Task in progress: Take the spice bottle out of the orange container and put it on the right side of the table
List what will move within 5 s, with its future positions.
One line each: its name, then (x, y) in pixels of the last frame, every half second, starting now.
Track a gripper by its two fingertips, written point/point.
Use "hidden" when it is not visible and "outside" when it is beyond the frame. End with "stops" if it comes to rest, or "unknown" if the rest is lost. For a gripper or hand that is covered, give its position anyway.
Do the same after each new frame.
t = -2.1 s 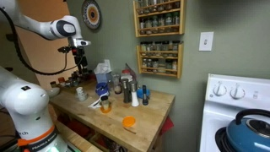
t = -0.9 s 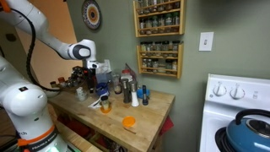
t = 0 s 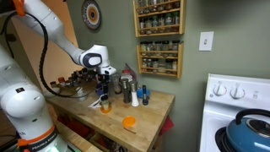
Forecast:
glass spice bottle with black cap: (105, 103) (105, 103) (105, 103) (109, 100) (113, 96) (117, 99) (122, 101) (129, 102) (137, 103) (142, 105) (144, 107)
gripper: (106, 97)/(105, 92) (107, 100)/(104, 95) (106, 101)/(103, 98) (109, 98)/(107, 95) (113, 93)/(112, 90) (116, 95)/(115, 92) (122, 100)/(121, 96) (129, 99)/(126, 95) (140, 102)/(136, 98) (143, 103)/(138, 100) (145, 103)/(140, 100)

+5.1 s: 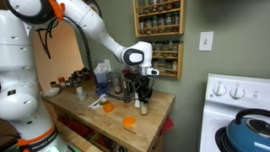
glass spice bottle with black cap: (144, 107) (149, 108) (152, 108) (148, 107) (145, 104) (148, 103) (151, 101) (155, 101) stops
gripper: (145, 103)/(140, 100) (150, 104)/(145, 101) (154, 104)/(151, 101) (146, 101)/(144, 98) (146, 100)/(146, 97) (149, 101)/(150, 97) (149, 98)/(152, 95) (154, 99)/(156, 95) (156, 98)/(158, 94) (155, 98)/(158, 94) (153, 98)/(158, 92)

